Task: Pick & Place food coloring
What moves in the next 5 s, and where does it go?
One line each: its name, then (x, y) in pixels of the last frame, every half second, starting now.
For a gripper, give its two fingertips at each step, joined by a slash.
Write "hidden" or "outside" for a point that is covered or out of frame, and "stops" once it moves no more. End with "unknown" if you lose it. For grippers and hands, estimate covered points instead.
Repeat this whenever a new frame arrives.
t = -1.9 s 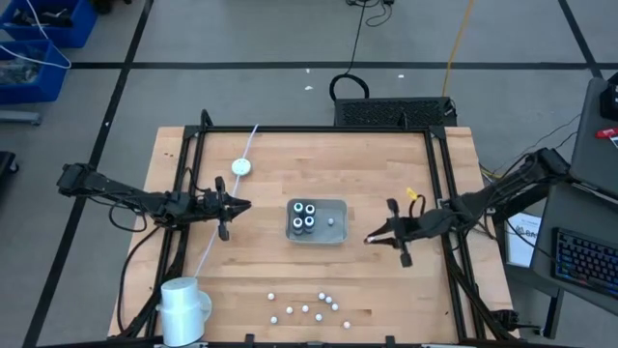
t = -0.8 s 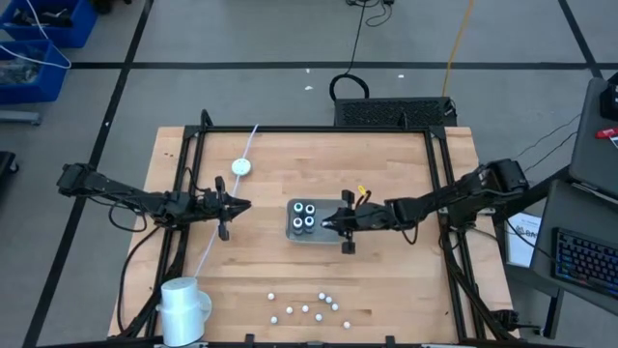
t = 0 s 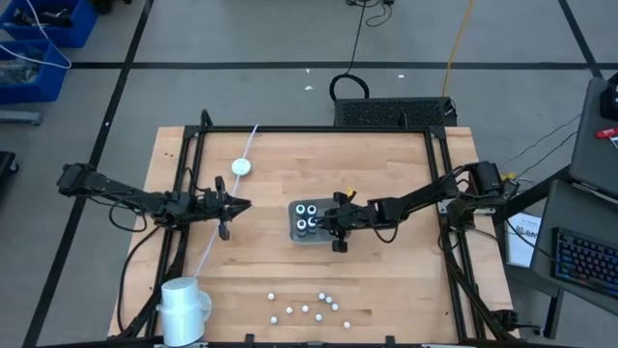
robot's left gripper: (252, 202)/(252, 205) (252, 202)/(252, 205) (252, 202)/(252, 205) (252, 202)/(252, 205) (252, 201)/(252, 204) (252, 201)/(252, 204) (252, 202)/(252, 204) (252, 201)/(252, 204) (254, 208)/(254, 211) (280, 234)/(280, 238) (292, 287)/(288, 303)
robot's right gripper: (318, 225)/(318, 222) (318, 227)/(318, 220) (331, 199)/(332, 194) (339, 182)/(339, 182) (339, 194)/(339, 194) (340, 193)/(340, 193) (356, 200)/(356, 200) (375, 206)/(375, 206) stops

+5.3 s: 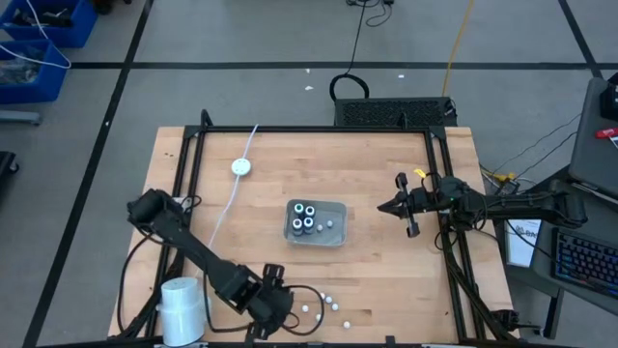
robot's left gripper: (283, 295)/(278, 315) (278, 293)/(273, 310) (275, 289)/(270, 305) (273, 290)/(270, 300) (273, 290)/(270, 300) (274, 291)/(272, 302) (271, 289)/(269, 299) (275, 292)/(273, 303) (273, 289)/(271, 299) (273, 294)/(272, 298) (289, 283)/(287, 287)

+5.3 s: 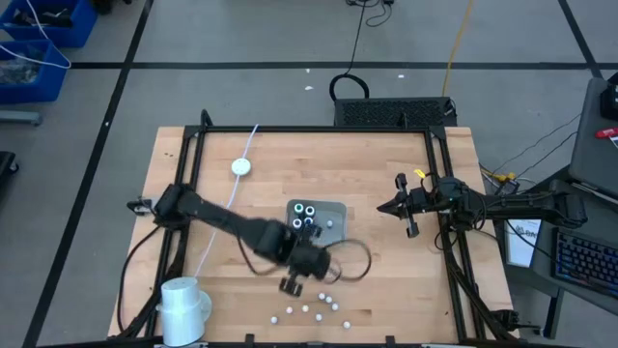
robot's left gripper: (316, 257)/(315, 261) (333, 207)/(332, 212) (331, 221)/(330, 225) (331, 226)/(329, 230) (329, 230)/(327, 234) (331, 226)/(328, 234) (317, 218)/(314, 231) (285, 189)/(285, 193) (264, 192)/(264, 192) (259, 191)/(259, 191) (259, 190)/(259, 193)
robot's right gripper: (377, 209)/(377, 209) (377, 209)/(377, 209) (377, 209)/(377, 209) (377, 209)/(377, 209) (377, 209)/(377, 209) (377, 209)/(377, 209) (377, 209)/(377, 209) (377, 209)/(377, 209) (377, 209)/(377, 209) (377, 209)/(377, 209) (377, 222)/(377, 222)

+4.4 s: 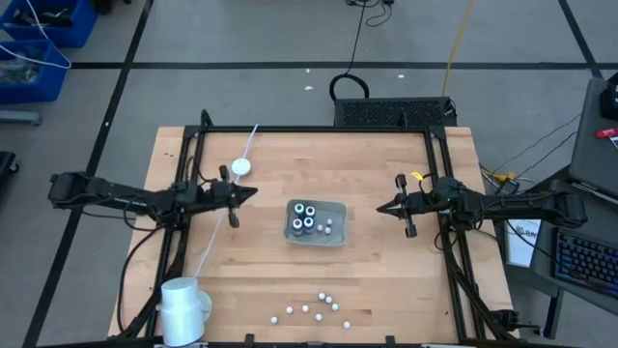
robot's right gripper: (377, 210)/(377, 210) (377, 214)/(377, 214) (364, 259)/(364, 259) (341, 312)/(341, 312) (344, 335)/(344, 335) (344, 336)/(339, 324) (347, 335)/(342, 323) (346, 336)/(341, 323) (345, 333)/(343, 325) (346, 326)/(345, 323) (334, 306)/(333, 302)

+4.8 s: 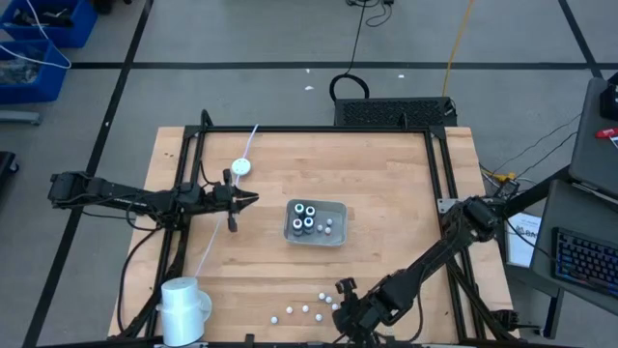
robot's right gripper: (342, 322)/(341, 319) (323, 250)/(322, 247) (326, 214)/(327, 211) (323, 211)/(323, 208) (322, 213)/(322, 211) (319, 217)/(319, 214) (319, 218)/(320, 213) (318, 217)/(319, 210) (347, 208)/(347, 207) (378, 202)/(378, 202) (383, 201)/(383, 201)

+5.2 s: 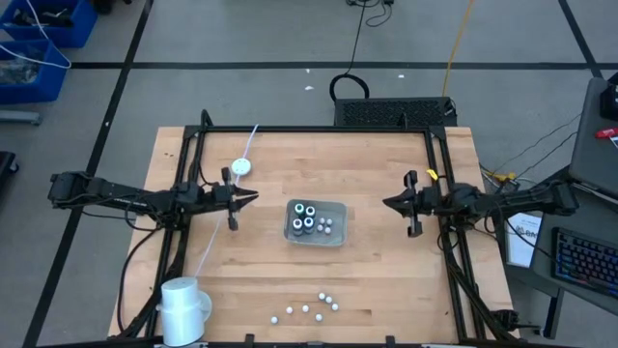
robot's left gripper: (260, 193)/(260, 196) (271, 221)/(271, 221) (283, 287)/(283, 287) (283, 307)/(281, 318) (277, 310)/(273, 329) (278, 312)/(274, 331) (280, 316)/(276, 334) (277, 315)/(274, 328) (278, 315)/(276, 323) (272, 300)/(271, 304) (266, 260)/(265, 266)

